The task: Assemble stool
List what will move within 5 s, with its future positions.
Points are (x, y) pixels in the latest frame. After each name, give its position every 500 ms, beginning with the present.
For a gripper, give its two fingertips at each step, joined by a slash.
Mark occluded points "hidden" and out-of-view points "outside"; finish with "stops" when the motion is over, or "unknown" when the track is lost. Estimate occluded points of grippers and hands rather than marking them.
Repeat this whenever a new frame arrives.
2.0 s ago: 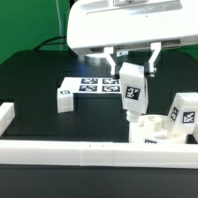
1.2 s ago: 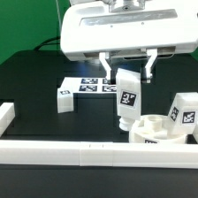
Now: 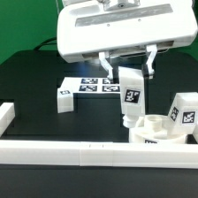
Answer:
white stool leg: (132, 95) (138, 96) (144, 97) (145, 100) (146, 103) (146, 107) (145, 110) (147, 110) (146, 110) (144, 110) (144, 110)
round white stool seat: (158, 132) (158, 132) (158, 132) (158, 132) (158, 132) (160, 132) (161, 132) (163, 132) stops
gripper: (119, 81)/(142, 78) (133, 82)/(155, 79) (131, 86)/(153, 82) (133, 88)/(155, 84) (133, 91)/(155, 87) (134, 96)/(155, 92) (133, 99)/(154, 95) (134, 99)/(155, 96) (126, 102)/(165, 95) (125, 102)/(166, 95) (117, 88)/(160, 81)

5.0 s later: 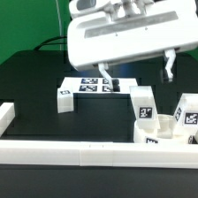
gripper: (117, 88)/(160, 81) (121, 89)/(163, 80) (121, 86)/(163, 76) (126, 87)/(157, 80) (133, 91)/(159, 82) (149, 90)/(169, 78) (151, 94)/(155, 84) (153, 98)/(149, 89) (152, 101)/(147, 92) (150, 108)/(146, 97) (151, 105)/(149, 99)

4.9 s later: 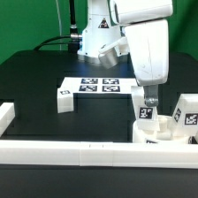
white stool leg: (145, 110) (145, 110) (149, 109) (152, 106) (148, 105) (148, 105) (148, 105) (148, 105) (144, 101) stops
white stool leg: (187, 116) (187, 116) (191, 120) (190, 121) (186, 118) (186, 118) (185, 118) (185, 118) (181, 118) stops
round white stool seat: (162, 133) (162, 133) (169, 134) (169, 133) (167, 132) (167, 132) (167, 132) (167, 132) (165, 132) stops
gripper: (151, 105)/(149, 99) (151, 105)/(149, 99) (150, 105)/(157, 98) (157, 104)/(172, 98) (163, 104)/(181, 99) (158, 104)/(188, 95) (157, 97)/(191, 85) (153, 95)/(183, 84) (147, 95)/(176, 85) (136, 87)/(167, 78) (136, 79)/(168, 70)

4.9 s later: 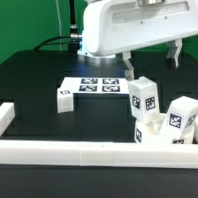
white stool leg: (144, 101) (144, 101) (144, 101) (144, 101) (144, 101) (144, 101) (144, 101) (147, 101) (151, 100) (155, 99) (161, 98)
white stool leg: (180, 118) (180, 118) (180, 118) (180, 118) (180, 118) (180, 118) (180, 118) (180, 120) (181, 122) (173, 123) (163, 122)
round white stool seat: (164, 132) (164, 132) (164, 132) (164, 132) (164, 132) (164, 132) (164, 132) (167, 133) (169, 133) stops
gripper: (136, 79)/(167, 70) (140, 76)/(171, 66) (143, 79)/(173, 68) (138, 82)/(169, 71) (130, 86)/(161, 75) (132, 92)/(162, 81) (136, 96)/(159, 87) (140, 95)/(156, 89) (142, 94)/(160, 89) (146, 92)/(167, 91) (153, 89)/(173, 90)

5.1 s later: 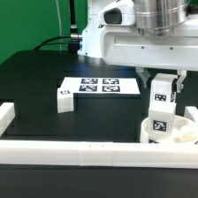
white stool leg: (163, 97) (169, 98) (177, 99) (181, 98) (184, 97) stops
white stool leg: (161, 122) (156, 117) (149, 113) (148, 109) stops
gripper: (154, 88)/(173, 91) (162, 89)/(179, 93) (170, 88)/(184, 94) (173, 85)/(192, 96) (170, 84)/(196, 96) (171, 75)/outside (170, 75)/outside (176, 76)/outside (179, 80)/outside (187, 81)/outside (194, 85)/(192, 69)

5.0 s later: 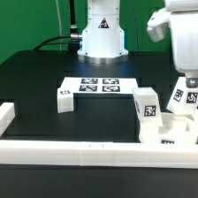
white stool leg: (184, 97) (184, 97) (184, 97) (184, 97) (184, 97) (184, 97) (183, 96) (180, 96) (182, 98) (183, 99) (184, 99)
white stool leg: (148, 109) (148, 109) (148, 109) (148, 109) (148, 109) (148, 108) (146, 107) (141, 105) (141, 100) (144, 98) (151, 95)
round white stool seat: (168, 131) (168, 131) (168, 131) (168, 131) (168, 131) (168, 130) (166, 129) (161, 127) (159, 126) (160, 126) (162, 124)
gripper: (194, 85)/(192, 69) (196, 89)/(178, 75) (194, 90)/(175, 77) (192, 93)/(174, 80) (192, 94)/(175, 81) (189, 97)/(176, 86) (185, 95)/(177, 88) (178, 97)/(174, 87) (175, 97)/(179, 87) (174, 99)/(183, 89) (174, 95)/(190, 88)

